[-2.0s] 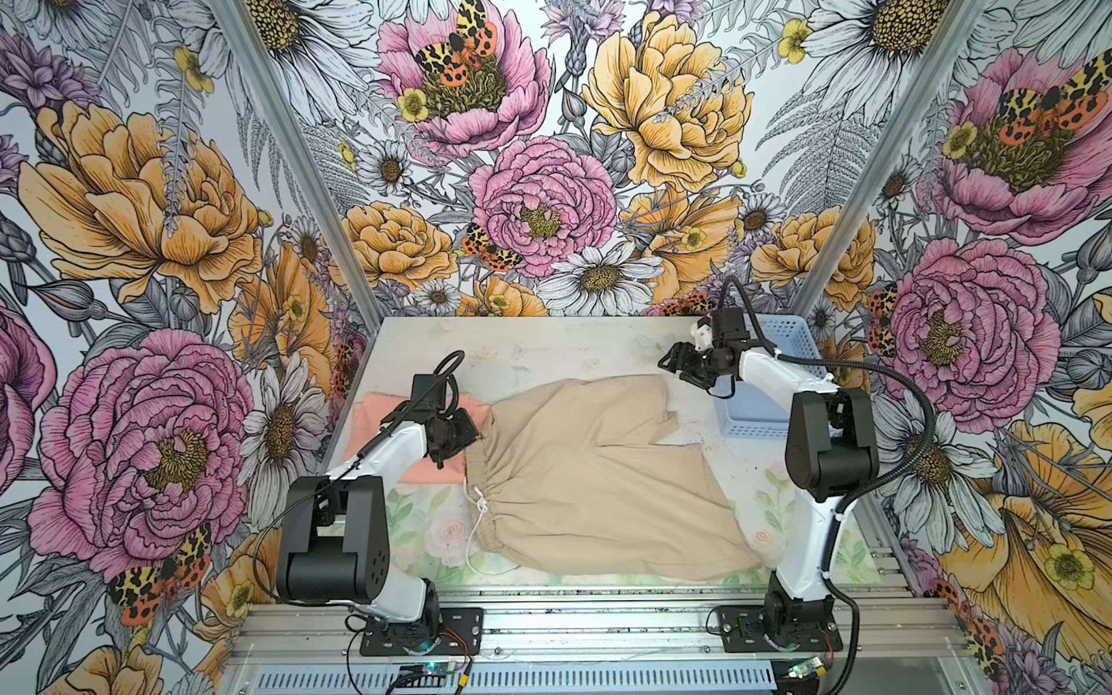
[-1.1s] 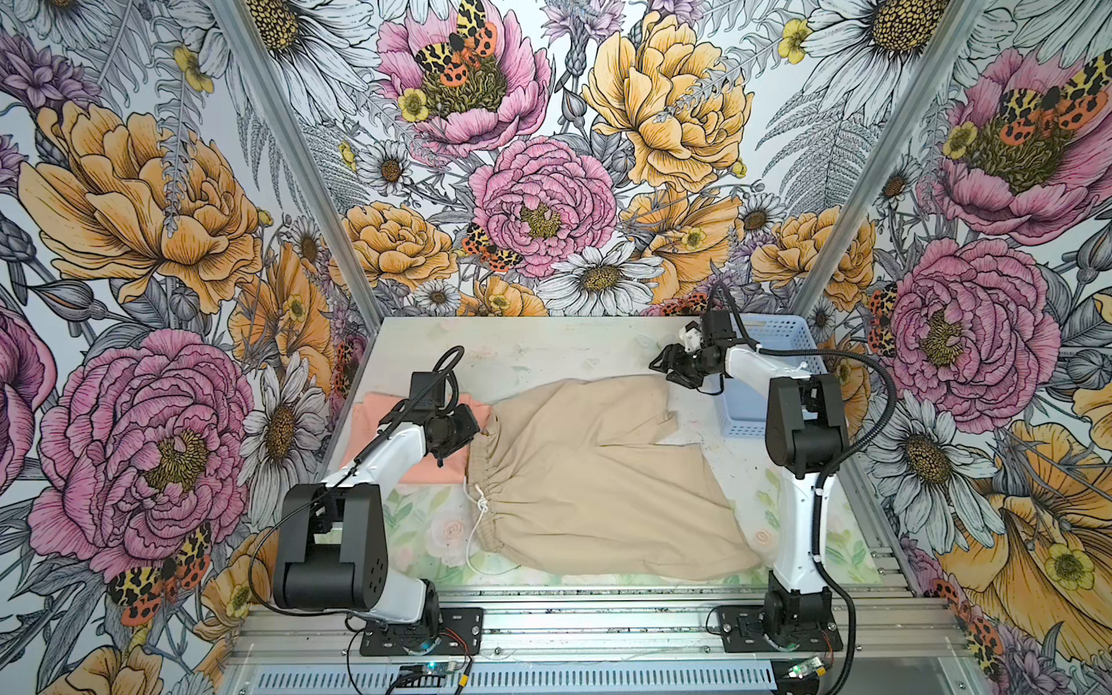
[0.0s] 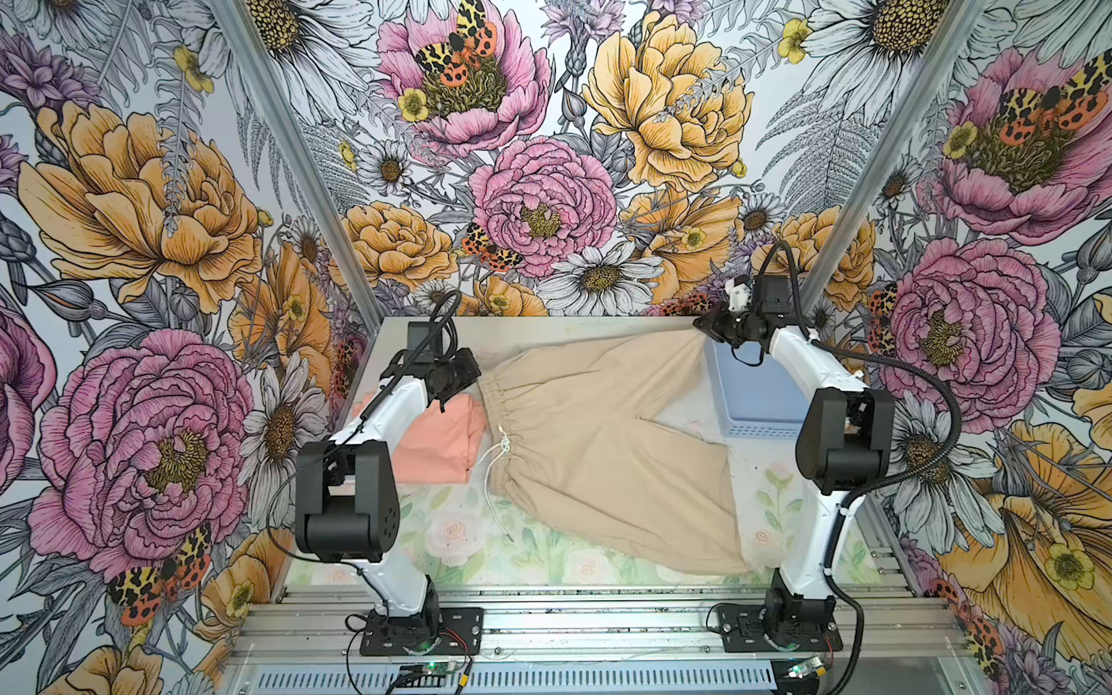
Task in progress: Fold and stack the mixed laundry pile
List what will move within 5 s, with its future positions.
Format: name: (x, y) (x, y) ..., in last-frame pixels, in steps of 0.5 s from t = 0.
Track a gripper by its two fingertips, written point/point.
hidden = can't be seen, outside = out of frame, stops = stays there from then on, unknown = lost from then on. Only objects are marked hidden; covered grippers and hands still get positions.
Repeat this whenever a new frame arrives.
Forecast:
left gripper: (478, 370)/(481, 375) (476, 368)/(480, 374) (475, 368)/(479, 375) (471, 366)/(475, 377) (474, 364)/(479, 378) (487, 399)/(492, 414) (491, 445)/(500, 459) (495, 467)/(505, 483) stops
right gripper: (693, 323)/(697, 328) (695, 341)/(704, 349) (665, 354)/(673, 363) (670, 382)/(679, 392) (677, 391)/(686, 401) (690, 438)/(701, 450) (698, 479)/(711, 492) (703, 504)/(717, 518) (708, 524)/(722, 537) (709, 540)/(723, 553) (704, 552)/(718, 563)

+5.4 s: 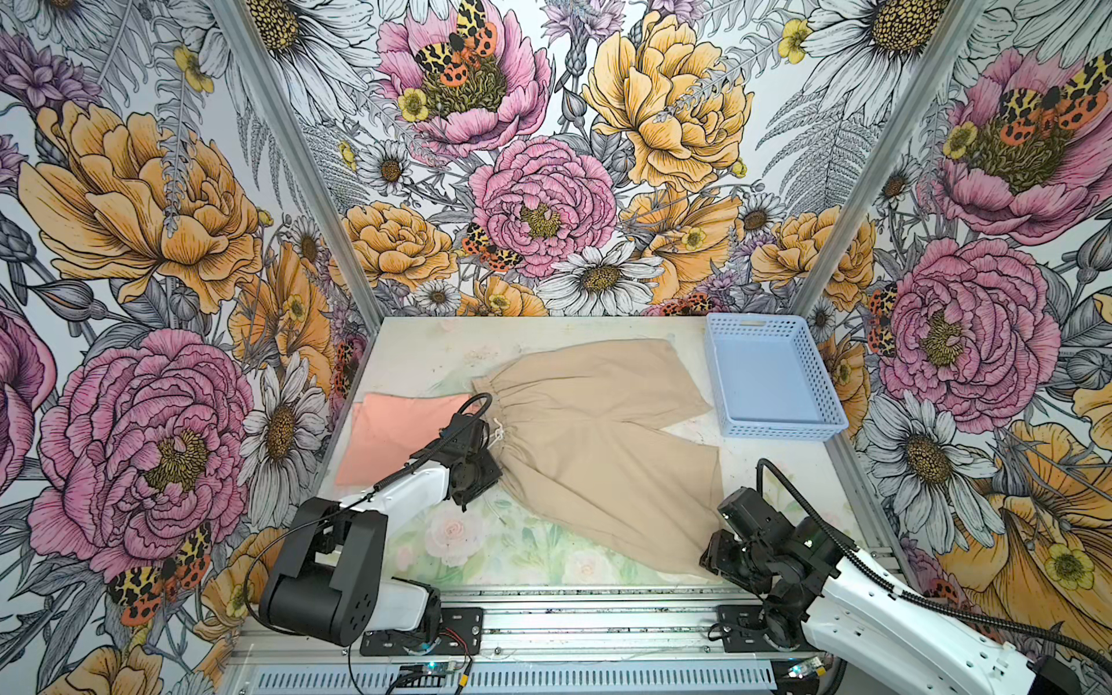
left gripper: (488, 462)/(499, 478) (487, 463)/(497, 478) (485, 464)/(495, 480) (490, 467)/(500, 481) (495, 467)/(502, 476) (495, 466)/(500, 472) (494, 471)/(497, 476) (491, 480)/(495, 485) (489, 488)/(492, 493) (476, 480)/(479, 485) (470, 469)/(473, 475)
right gripper: (700, 561)/(714, 572) (712, 547)/(718, 554) (718, 514)/(721, 521) (716, 509)/(719, 516) (716, 507)/(719, 514) (718, 505)/(722, 512) (727, 487)/(730, 494) (739, 459)/(742, 466) (752, 431)/(753, 438) (705, 366)/(709, 373) (672, 334)/(676, 341)

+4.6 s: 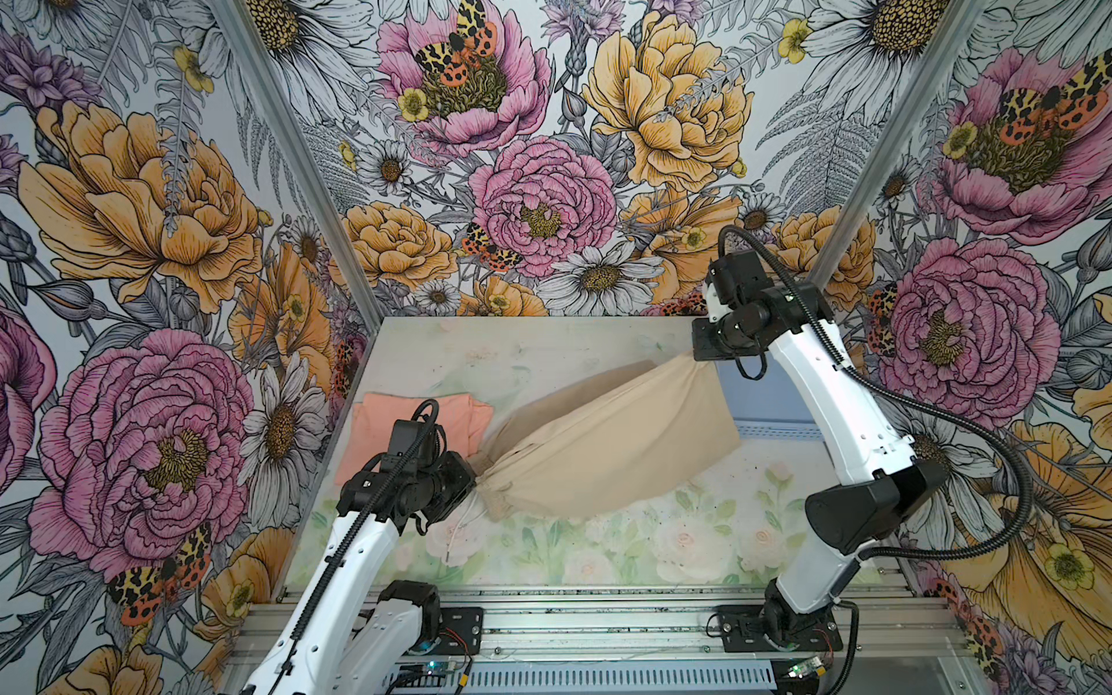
left gripper: (473, 478)/(476, 483) (469, 467)/(473, 473) (467, 467)/(471, 472) (467, 464)/(471, 469) (466, 457)/(469, 462) (462, 445)/(468, 459) (455, 433)/(462, 448) (495, 429)/(504, 445) (511, 429)/(516, 445) (513, 412)/(517, 426) (512, 406)/(515, 420)
right gripper: (693, 351)/(697, 358) (667, 330)/(671, 337) (649, 332)/(653, 338) (645, 337)/(650, 343) (646, 339)/(651, 344) (644, 342)/(657, 348) (655, 351)/(672, 356) (665, 422)/(681, 429) (681, 450)/(697, 457) (696, 454)/(711, 460) (706, 455)/(722, 460)

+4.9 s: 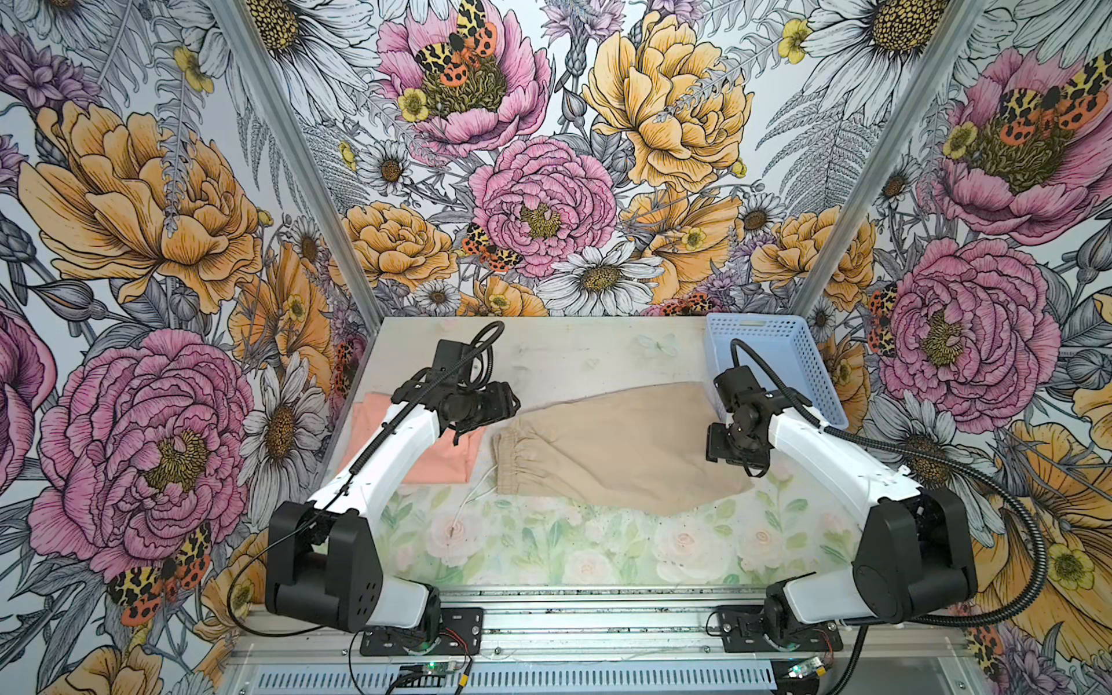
beige drawstring shorts: (622, 448) (622, 448) (622, 448) (622, 448) (623, 448) (625, 447) (622, 447) (610, 448) (589, 471) stops
left gripper: (514, 398)/(518, 412) (500, 436)/(506, 452) (507, 439)/(511, 457) (507, 444)/(511, 460) (506, 452)/(508, 458) (509, 447)/(511, 452) (506, 433)/(509, 439) (493, 422)/(499, 426) (485, 418)/(491, 421) (494, 422)/(501, 424) (522, 425)/(529, 427)
right gripper: (707, 457)/(723, 462) (702, 447)/(718, 453) (702, 447)/(718, 453) (702, 447)/(718, 453) (702, 447)/(718, 453) (702, 447)/(718, 453) (697, 447)/(713, 453) (650, 448)/(664, 455) (560, 458)/(573, 470) (562, 456)/(575, 467) (608, 471)/(622, 479)

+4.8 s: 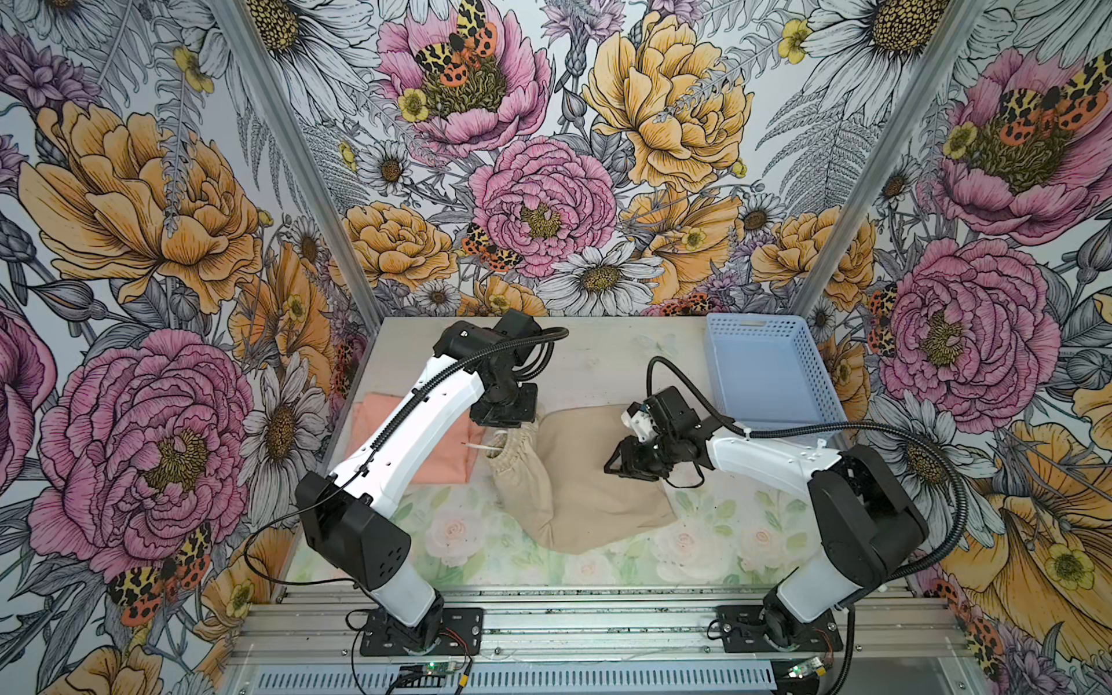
left gripper: (511, 424)/(518, 426) (544, 427)/(551, 429) (575, 430)/(582, 432) (600, 435)/(607, 436) (587, 436)/(594, 441) (556, 436)/(563, 446) (534, 438)/(541, 452) stops
right gripper: (605, 467)/(619, 476) (615, 478)/(629, 486) (623, 487)/(637, 494) (628, 489)/(641, 496) (632, 488)/(645, 495) (636, 484)/(649, 492) (643, 479)/(655, 487) (639, 458)/(653, 465) (630, 448)/(643, 454) stops

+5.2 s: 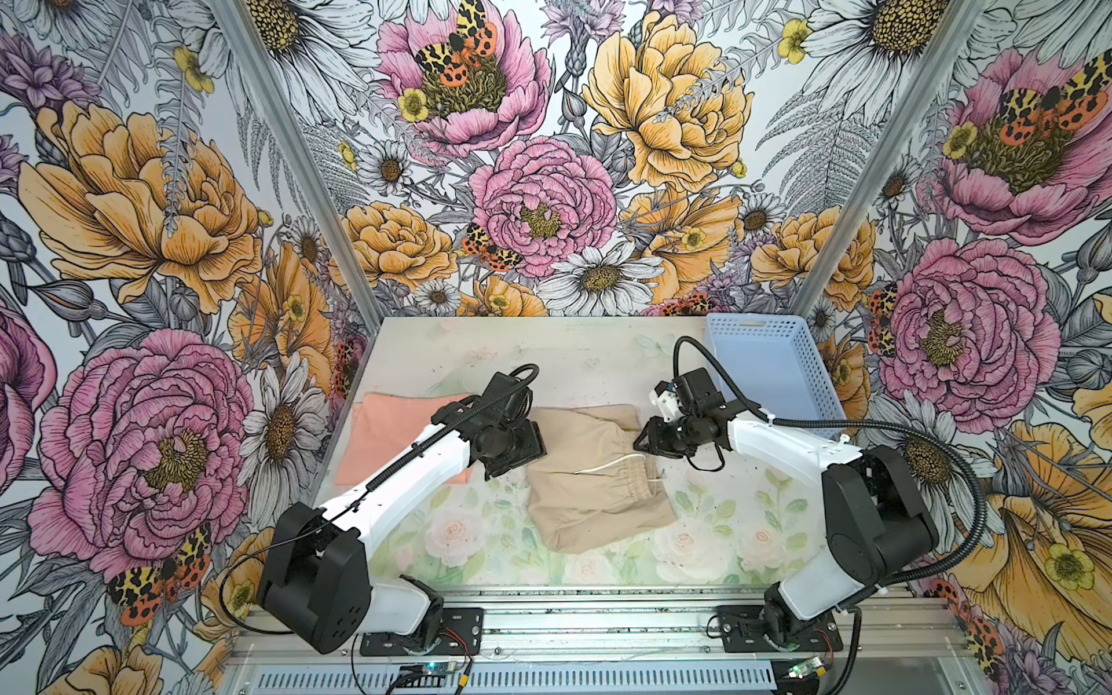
beige drawstring shorts: (596, 476) (596, 476) (599, 476) (602, 476) (605, 476) (612, 474) (612, 474) (614, 470) (616, 449) (602, 424) (591, 416)
left gripper: (533, 445)/(540, 459) (533, 445)/(540, 459) (539, 449)/(546, 463) (545, 453)/(551, 468) (551, 457)/(556, 473) (565, 466)/(568, 481) (566, 469)/(570, 481) (564, 464)/(568, 477) (552, 441)/(556, 454) (538, 418)/(543, 432) (541, 397)/(543, 412)
right gripper: (632, 447)/(639, 452) (631, 452)/(638, 457) (639, 450)/(646, 455) (647, 448)/(654, 453) (655, 447)/(662, 452) (655, 442)/(663, 448) (652, 439)/(665, 448) (641, 469)/(651, 476) (643, 433)/(650, 438) (618, 398)/(625, 403) (610, 383)/(621, 389)

